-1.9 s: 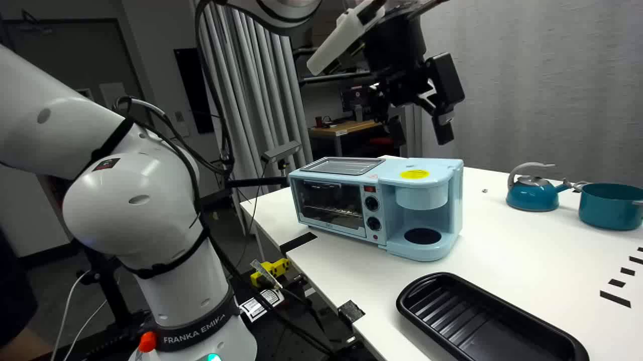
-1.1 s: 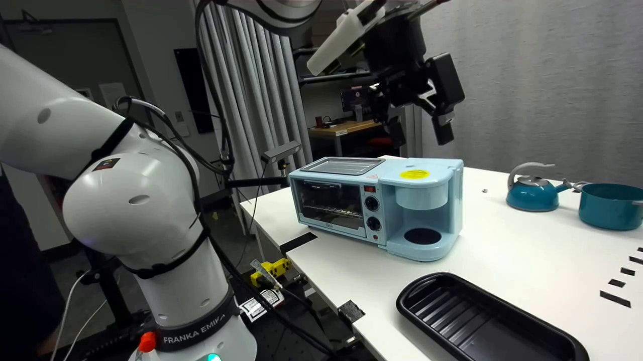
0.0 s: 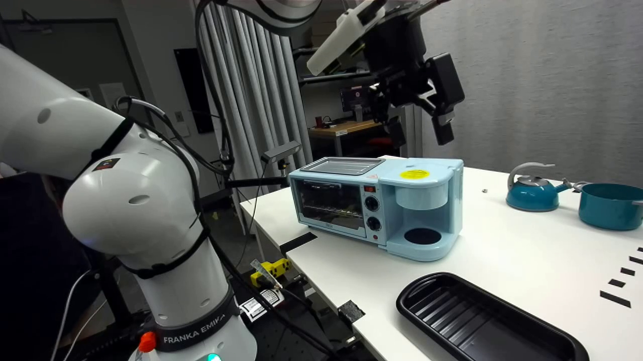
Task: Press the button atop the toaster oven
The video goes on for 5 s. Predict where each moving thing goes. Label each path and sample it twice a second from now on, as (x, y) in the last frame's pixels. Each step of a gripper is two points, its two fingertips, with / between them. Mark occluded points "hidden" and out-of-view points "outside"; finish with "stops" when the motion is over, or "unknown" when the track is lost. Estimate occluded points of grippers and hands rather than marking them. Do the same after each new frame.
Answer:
gripper: (446, 142)/(403, 146) (446, 142)/(403, 145) (446, 141)/(403, 145) (435, 153)/(394, 154) (407, 157)/(372, 155) (389, 149)/(357, 148) (384, 152)/(353, 150) (385, 152)/(354, 150) (398, 155)/(367, 154) (413, 150)/(381, 150) (425, 144)/(394, 144)

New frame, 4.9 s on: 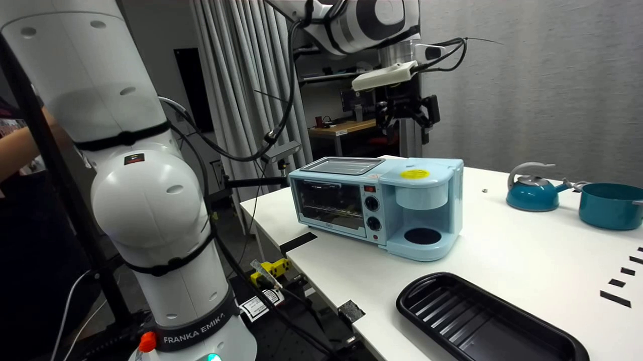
light blue coffee filter basket: (422, 196) (422, 196) (422, 196) (422, 196) (425, 196) (441, 200) stops
gripper: (424, 143)/(392, 143) (419, 150)/(405, 149) (409, 152)/(409, 152) (408, 155)/(407, 155) (404, 166)/(404, 166) (404, 167)/(404, 167) (405, 164)/(404, 164) (413, 143)/(412, 143) (417, 114)/(416, 114) (418, 99)/(418, 99) (410, 114)/(410, 114)

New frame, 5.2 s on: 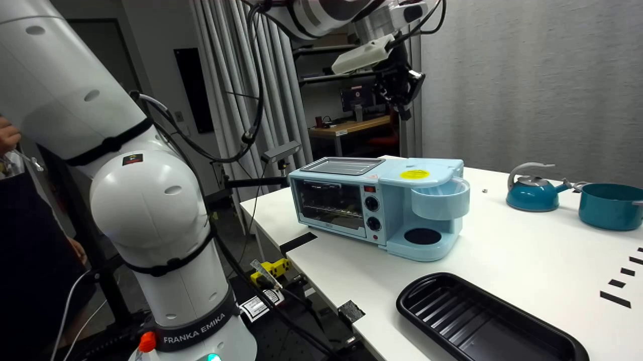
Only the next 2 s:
gripper: (407, 118)/(407, 118) (411, 115)/(398, 117) (417, 110)/(387, 113) stops

